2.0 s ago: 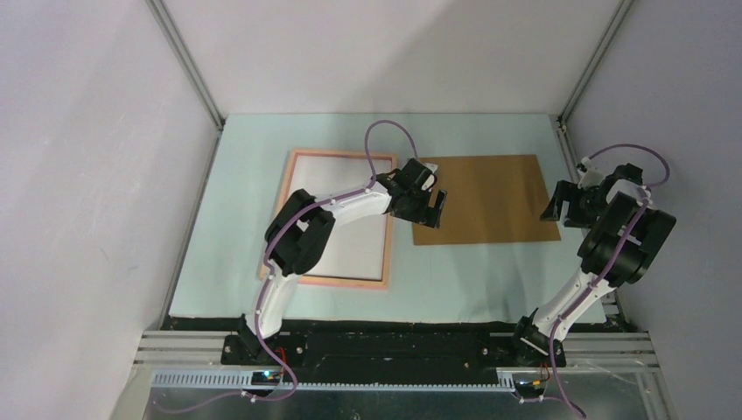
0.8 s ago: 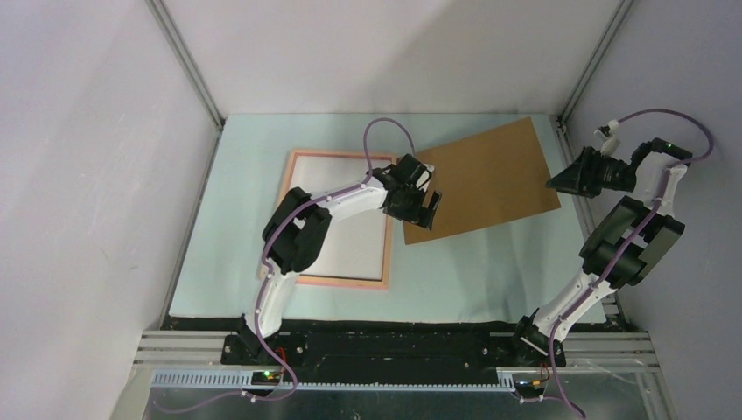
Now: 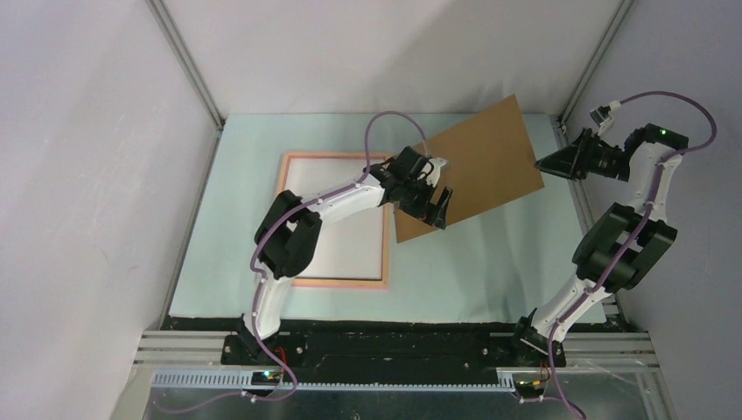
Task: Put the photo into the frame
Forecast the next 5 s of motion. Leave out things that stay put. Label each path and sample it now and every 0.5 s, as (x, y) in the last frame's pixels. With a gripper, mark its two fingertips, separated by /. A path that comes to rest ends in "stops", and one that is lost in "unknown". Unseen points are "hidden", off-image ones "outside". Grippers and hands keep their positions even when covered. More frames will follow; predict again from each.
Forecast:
brown backing board: (468, 173) (459, 166) (452, 162) (445, 159) (438, 156) (436, 153) (433, 150) (431, 151) (431, 154) (389, 160) (376, 167)
light wooden picture frame: (330, 218) (330, 218) (330, 218) (330, 218) (330, 218) (330, 218) (323, 218) (314, 217) (314, 217) (310, 217) (308, 217)
robot's left gripper: (422, 215)/(445, 227) (421, 213)/(444, 226) (424, 201)/(446, 217) (418, 188)/(443, 205) (419, 182)/(446, 204) (415, 172)/(443, 195) (416, 171)/(437, 188) (418, 169)/(425, 174) (416, 169)/(423, 175) (379, 139)/(382, 141) (364, 152)/(364, 152)
robot's right gripper: (534, 164)/(537, 167) (522, 155)/(524, 156) (507, 149)/(507, 151) (493, 145)/(494, 146) (478, 137)/(481, 140) (472, 133)/(476, 136) (470, 131)/(475, 135) (474, 130)/(481, 135) (502, 117)/(514, 125) (495, 130)/(517, 128) (472, 145)/(495, 140)

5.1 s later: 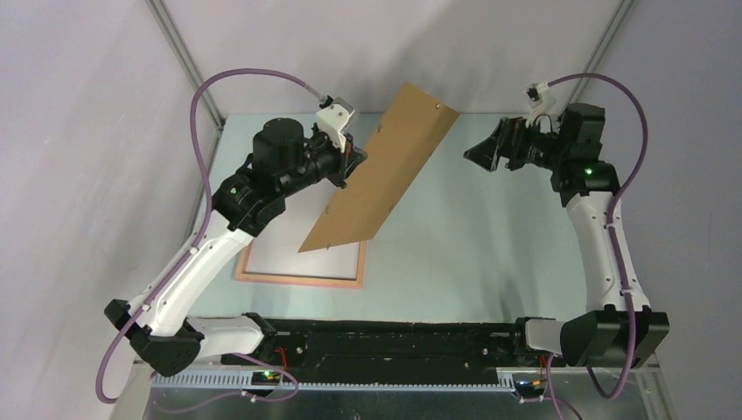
brown backing board: (378, 169) (377, 170) (376, 170) (375, 169) (376, 170) (373, 170) (357, 165) (341, 160) (285, 154) (251, 166) (248, 171)
robot's left gripper: (365, 153)/(365, 153) (360, 156)/(360, 156) (359, 156)/(359, 156) (357, 154)/(357, 154) (359, 162)/(361, 164) (361, 173)/(363, 175) (360, 177)/(360, 177) (321, 164)/(321, 164) (260, 164)/(260, 164) (235, 175)/(235, 175) (232, 180)/(232, 180)
robot's right gripper: (466, 153)/(488, 148) (448, 179)/(465, 175) (430, 159)/(441, 156) (430, 137)/(437, 131) (431, 136)/(435, 131) (431, 135)/(435, 130) (434, 133)/(440, 127) (452, 128)/(469, 119) (397, 178)/(421, 160) (372, 184)/(396, 167) (359, 209)/(380, 201)

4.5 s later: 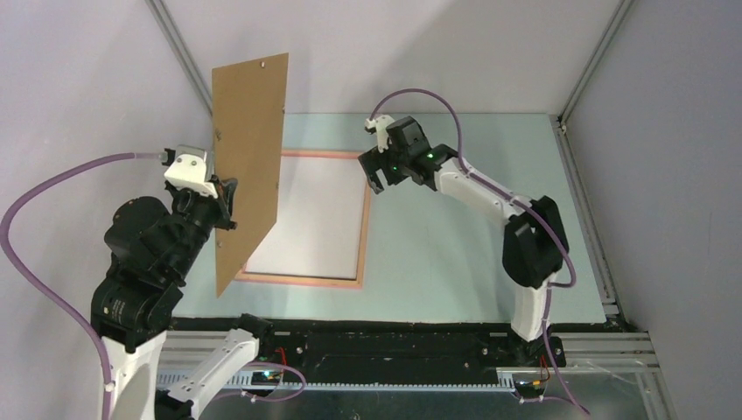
brown backing board: (248, 167) (248, 172) (249, 173) (250, 173) (257, 173) (302, 156) (346, 149) (367, 153) (382, 165) (389, 179) (392, 193)
light wooden picture frame: (307, 217) (307, 217) (307, 217) (307, 217) (320, 217) (369, 219) (389, 217) stops
robot's left gripper: (235, 176)/(235, 176) (233, 180)/(233, 180) (234, 181)/(234, 181) (235, 181)/(235, 181) (243, 178)/(243, 178) (284, 158)/(284, 158) (325, 144)/(325, 144) (342, 146)/(342, 146) (356, 154)/(356, 154) (365, 167)/(365, 167) (366, 176)/(366, 176)
robot's right gripper: (370, 184)/(395, 168) (359, 211)/(380, 203) (361, 214)/(375, 210) (363, 212)/(372, 210) (375, 207)/(380, 206) (419, 203)/(423, 203) (446, 209)/(450, 209) (445, 196)/(466, 198) (475, 174)/(496, 179) (489, 179)/(509, 186) (489, 181)/(507, 188)

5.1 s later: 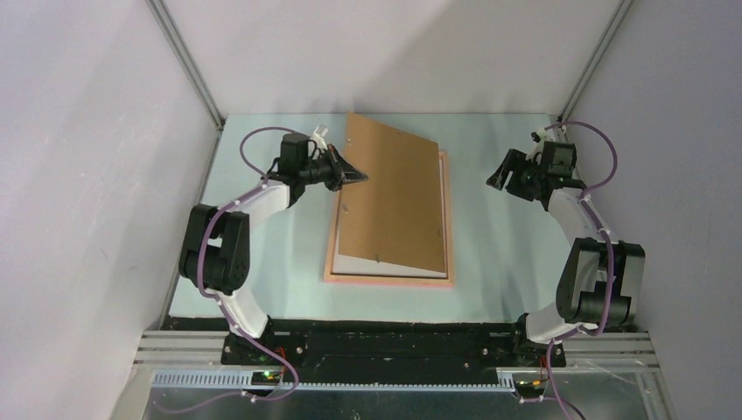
robot's left gripper: (366, 177)/(366, 177) (367, 176)/(367, 176) (367, 176)/(367, 176) (367, 177)/(367, 177) (369, 179)/(369, 179) (369, 183)/(369, 183) (370, 185)/(370, 185) (370, 184)/(370, 184) (370, 186)/(370, 186) (372, 185)/(372, 185) (366, 193)/(374, 187)

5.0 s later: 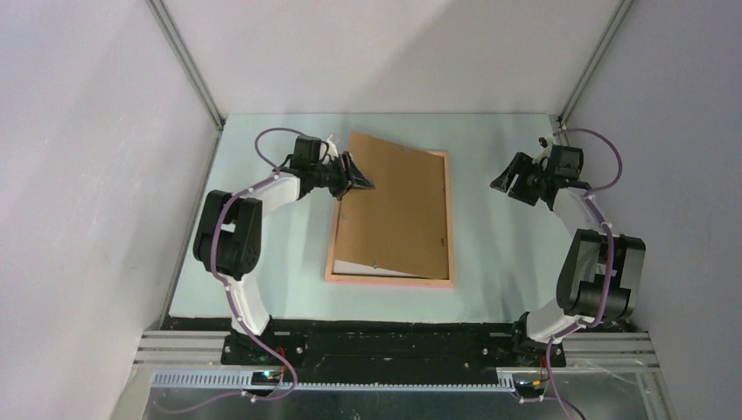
brown backing board: (393, 208) (392, 211) (391, 213) (391, 215) (391, 216) (391, 217) (391, 217) (391, 217) (391, 217) (395, 222) (400, 235)
light wooden picture frame: (391, 217) (391, 217) (391, 217) (391, 217) (391, 217) (391, 217) (391, 217) (391, 217) (391, 217) (395, 222) (400, 235)
robot's left gripper: (366, 194)/(374, 187) (361, 201)/(381, 189) (348, 204)/(373, 196) (343, 203)/(370, 198) (338, 195)/(367, 192) (326, 188)/(355, 188) (319, 189)/(346, 190) (327, 199)/(349, 200) (336, 207)/(347, 207) (338, 214)/(344, 214) (339, 238)/(350, 240)
robot's right gripper: (493, 184)/(509, 193) (493, 184)/(508, 193) (492, 185)/(508, 194) (492, 185)/(507, 194) (491, 186)/(506, 194) (484, 186)/(500, 194) (462, 195)/(483, 200) (447, 205)/(467, 208) (446, 208)/(455, 209) (449, 211)/(453, 211) (451, 222)/(456, 222)

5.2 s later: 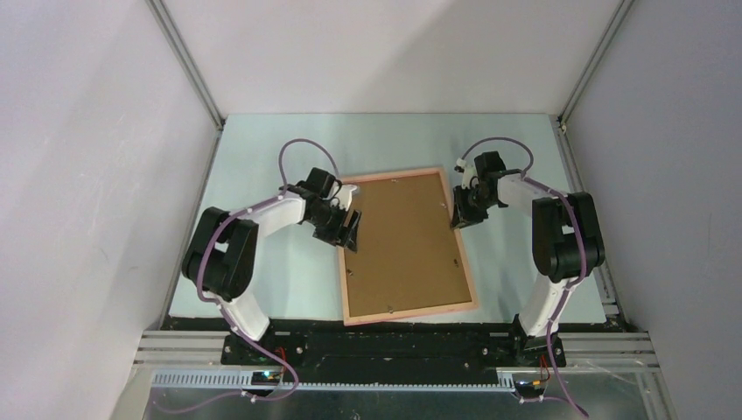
robot's left gripper: (337, 244)/(356, 250) (349, 243)/(367, 265) (367, 262)/(378, 292) (380, 273)/(386, 306) (385, 275)/(390, 307) (386, 275)/(391, 308) (387, 276)/(391, 309) (388, 279)/(391, 312) (389, 280)/(391, 312) (394, 277)/(397, 309) (398, 275)/(402, 306)
robot's right gripper: (452, 227)/(457, 227) (452, 227)/(466, 227) (457, 221)/(472, 222) (461, 222)/(475, 223) (464, 221)/(477, 222) (464, 222)/(477, 224) (465, 222)/(478, 224) (465, 222)/(478, 224) (461, 228)/(473, 230) (452, 235)/(463, 237) (452, 235)/(463, 237)

